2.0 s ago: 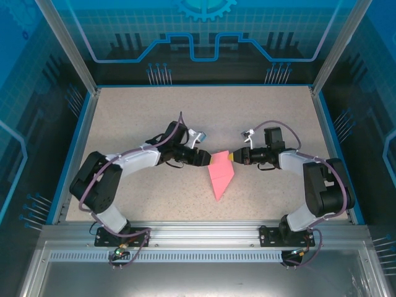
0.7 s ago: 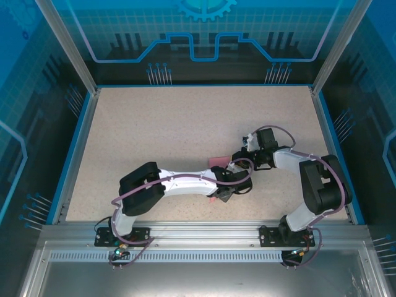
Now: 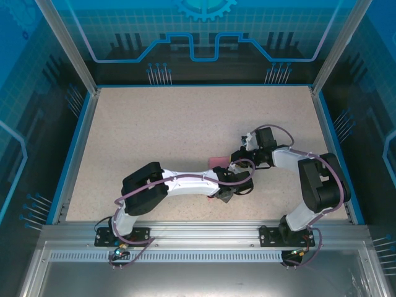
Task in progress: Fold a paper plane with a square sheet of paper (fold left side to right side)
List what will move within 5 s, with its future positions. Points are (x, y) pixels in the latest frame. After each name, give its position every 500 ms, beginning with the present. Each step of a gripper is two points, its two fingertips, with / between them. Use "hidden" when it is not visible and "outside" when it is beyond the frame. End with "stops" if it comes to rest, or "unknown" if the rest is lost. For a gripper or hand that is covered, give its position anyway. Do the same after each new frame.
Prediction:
robot's left gripper: (218, 186)/(220, 188) (221, 187)/(221, 187) (224, 186)/(225, 186) (222, 182)/(222, 182) (216, 181)/(216, 181) (216, 180)/(216, 180) (213, 181)/(213, 181) (212, 181)/(213, 180) (210, 175)/(213, 173) (213, 171)/(213, 171) (213, 171)/(213, 171)
robot's right gripper: (229, 161)/(229, 161) (232, 150)/(240, 154) (239, 162)/(249, 166) (234, 166)/(244, 169) (226, 169)/(235, 170) (221, 167)/(228, 169) (217, 164)/(224, 166) (217, 165)/(224, 167) (217, 165)/(224, 167) (217, 165)/(224, 167) (219, 162)/(228, 163)

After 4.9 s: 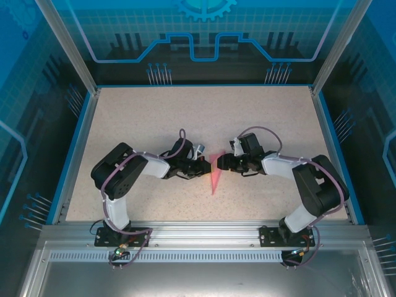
robot's left gripper: (212, 171)/(212, 171) (213, 170)/(213, 170) (211, 170)/(211, 170) (212, 170)/(212, 170) (213, 170)/(213, 170) (210, 170)/(213, 169) (214, 172)/(216, 172) (214, 181)/(217, 180) (215, 184)/(217, 183) stops
robot's right gripper: (218, 165)/(226, 166) (221, 157)/(224, 158) (213, 157)/(217, 158) (215, 159)/(220, 160) (218, 160)/(222, 161) (219, 161)/(223, 162) (219, 161)/(223, 162) (219, 161)/(223, 162) (219, 161)/(223, 162) (221, 161)/(225, 161) (215, 168)/(218, 169)

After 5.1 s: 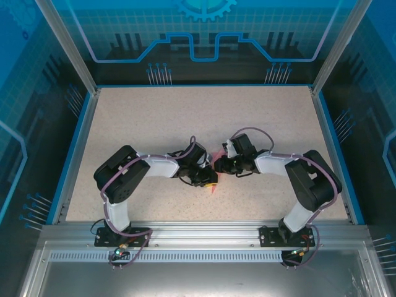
robot's right gripper: (214, 168)/(217, 169) (216, 169)/(219, 170) (217, 168)/(220, 168) (222, 161)/(225, 161) (226, 153)/(229, 153) (234, 139)/(237, 140) (219, 161)/(221, 161) stops

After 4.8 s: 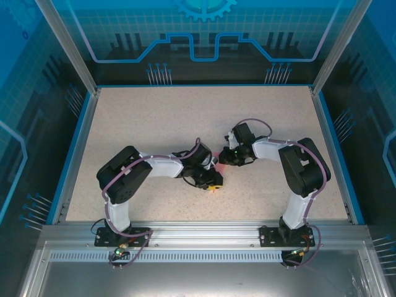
pink paper sheet: (218, 166) (218, 166) (218, 166) (218, 166) (218, 166) (218, 168) (217, 171) (212, 167) (213, 166) (228, 175) (228, 175)
robot's left gripper: (218, 188)/(222, 187) (218, 189)/(222, 187) (215, 192)/(219, 191) (218, 183)/(222, 182) (217, 185)/(222, 184) (215, 191)/(221, 189) (197, 163)/(208, 161) (189, 164)/(201, 162) (178, 159)/(192, 156) stops
robot's right gripper: (220, 162)/(222, 162) (220, 162)/(222, 162) (220, 162)/(222, 162) (220, 162)/(222, 162) (220, 162)/(222, 162) (222, 145)/(226, 146) (217, 157)/(231, 157) (223, 168)/(223, 168) (221, 168)/(221, 168) (234, 171)/(241, 171) (226, 173)/(238, 172)

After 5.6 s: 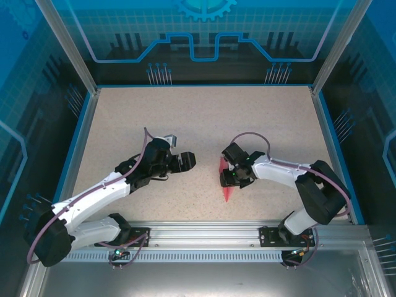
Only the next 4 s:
pink paper sheet: (228, 176) (228, 156) (228, 137) (228, 130) stops
robot's left gripper: (177, 161)/(193, 159) (175, 161)/(194, 160) (174, 160)/(192, 161) (171, 161)/(190, 162) (160, 154)/(180, 152) (138, 142)/(160, 138) (133, 144)/(155, 144) (124, 142)/(146, 141) (128, 139)/(149, 138)
robot's right gripper: (224, 183)/(232, 182) (225, 155)/(225, 155) (227, 134)/(227, 134) (225, 138)/(229, 138) (226, 135)/(237, 133) (252, 145)/(276, 143) (263, 150)/(285, 150) (255, 144)/(276, 141) (254, 141)/(274, 137)

